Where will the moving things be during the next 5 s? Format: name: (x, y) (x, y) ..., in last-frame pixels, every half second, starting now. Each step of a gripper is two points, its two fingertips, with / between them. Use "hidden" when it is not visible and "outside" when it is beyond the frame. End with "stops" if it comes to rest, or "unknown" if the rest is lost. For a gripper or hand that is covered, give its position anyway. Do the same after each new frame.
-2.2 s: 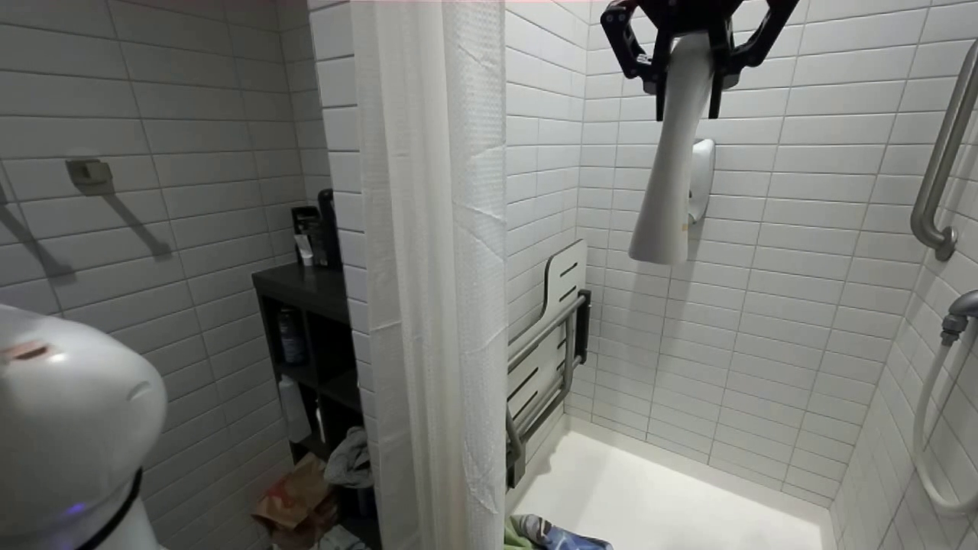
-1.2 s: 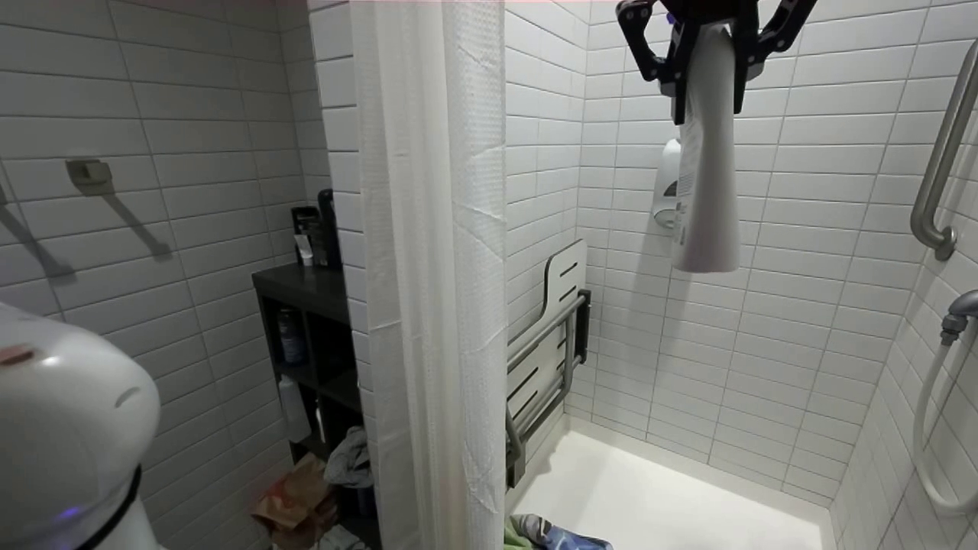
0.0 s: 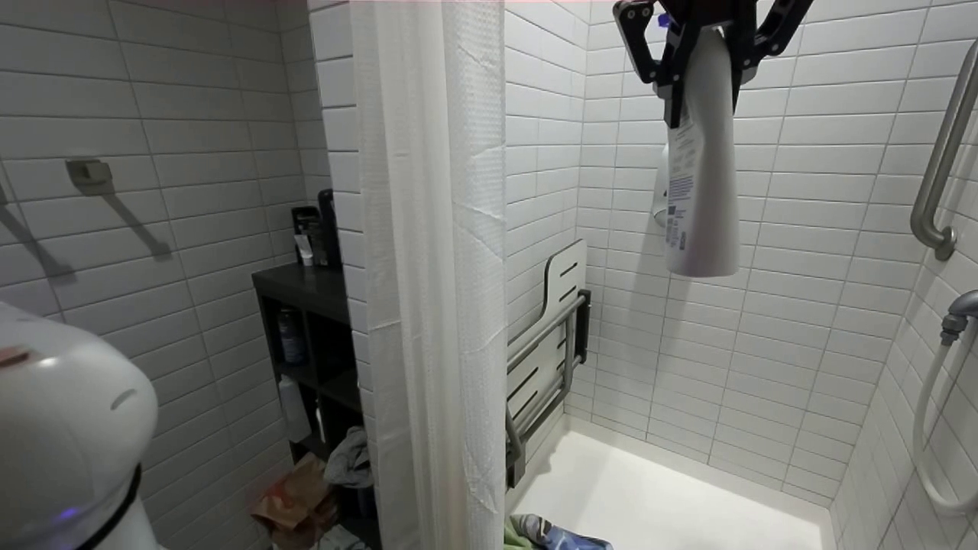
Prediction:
white spray bottle: (703, 156) (703, 156) (703, 156) (703, 156) (703, 156) (703, 156) (703, 156) (703, 156) (703, 156) (676, 173) (657, 207)
gripper: (722, 114)/(676, 124) (722, 114)/(676, 124) (722, 114)/(676, 124) (722, 114)/(676, 124) (722, 114)/(676, 124) (722, 114)/(676, 124) (722, 114)/(676, 124) (722, 114)/(676, 124) (722, 115)/(675, 125) (698, 135)/(655, 142) (674, 163)/(640, 168)

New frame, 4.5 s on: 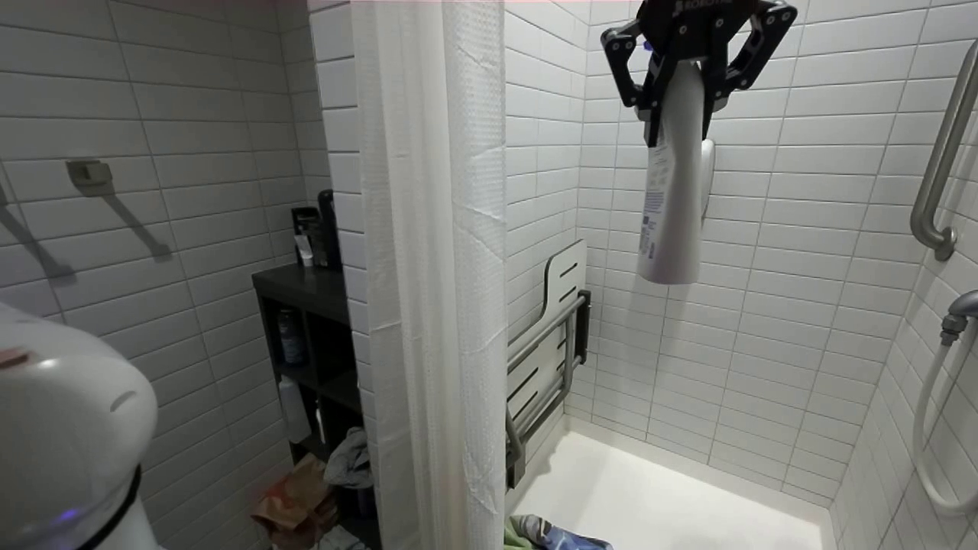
white spray bottle: (674, 174) (656, 209) (640, 254) (644, 283) (634, 294) (619, 292) (620, 310) (592, 319) (561, 309) (531, 297) (493, 291)
gripper: (695, 137)/(653, 143) (673, 165)/(639, 171) (652, 221)/(624, 226) (662, 259)/(634, 266) (641, 261)/(616, 265) (624, 255)/(602, 260) (629, 277)/(608, 281) (601, 288)/(581, 291) (571, 282)/(552, 283) (538, 272)/(520, 272) (500, 266)/(481, 265)

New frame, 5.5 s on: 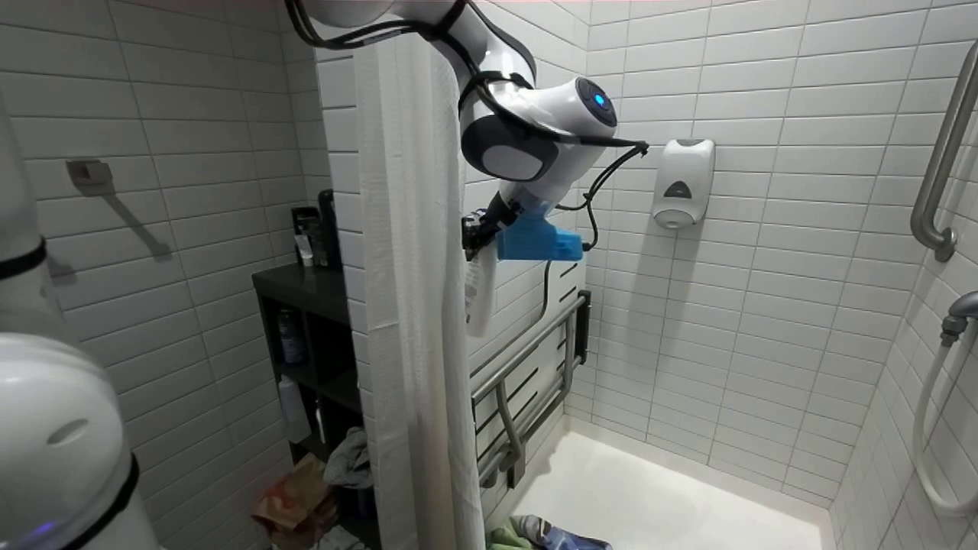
white spray bottle: (480, 286) (467, 297) (461, 317) (456, 338) (445, 353) hidden hidden hidden hidden hidden hidden
gripper: (486, 259)/(468, 259) (472, 274)/(454, 273) (467, 292)/(450, 291) (458, 317)/(441, 317) (446, 333)/(429, 333) (445, 335)/(422, 337) (480, 328)/(443, 334) (576, 288)/(530, 304) (655, 184)/(581, 202) (668, 3)/(555, 0) outside

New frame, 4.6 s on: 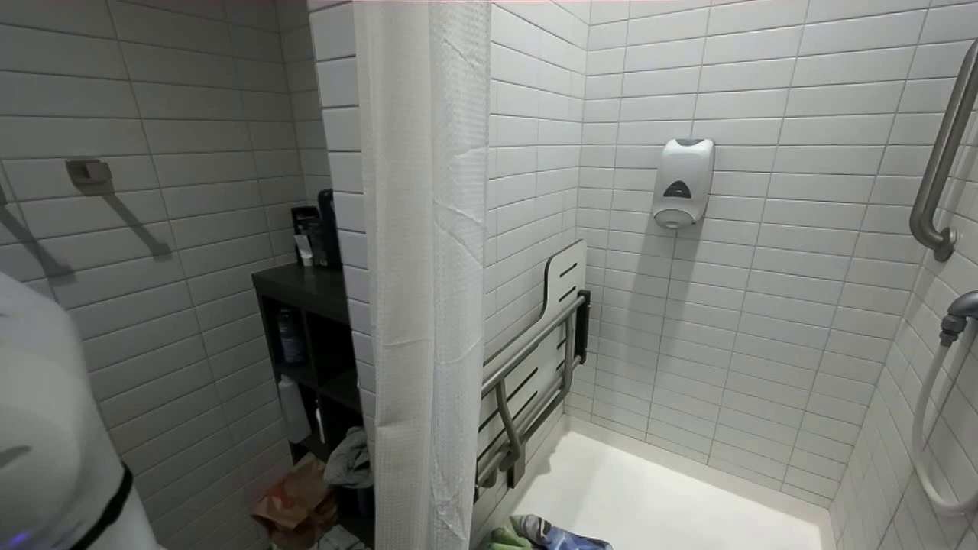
white shower curtain: (425, 261) (425, 260) (425, 260) (425, 260) (425, 260) (424, 260) (424, 261) (439, 261) (519, 259) (619, 264) (709, 273)
gripper: outside outside outside outside/(384, 23) (437, 3)/(376, 34) outside/(410, 14) (467, 2)/(412, 38) (493, 5)/(467, 24) outside outside outside

